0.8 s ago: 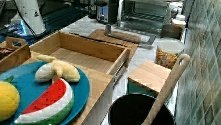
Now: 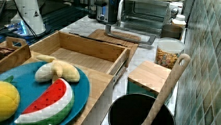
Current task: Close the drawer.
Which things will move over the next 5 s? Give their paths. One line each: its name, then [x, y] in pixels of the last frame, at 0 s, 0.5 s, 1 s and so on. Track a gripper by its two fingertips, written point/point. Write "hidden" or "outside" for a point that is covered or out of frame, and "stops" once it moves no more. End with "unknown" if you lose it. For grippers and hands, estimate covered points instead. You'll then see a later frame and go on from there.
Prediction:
wooden drawer: [81, 56] [81, 56] [81, 56] [81, 56] [81, 56] [77, 59] hidden hidden hidden hidden hidden
black robot gripper: outside outside [110, 28]/[112, 28] [109, 36]/[111, 36] [108, 44]/[110, 44] [104, 47]/[106, 46] [98, 53]/[100, 52] [90, 59]/[93, 58] [83, 65]/[86, 64] [80, 68]/[83, 67] [80, 68]/[83, 67]

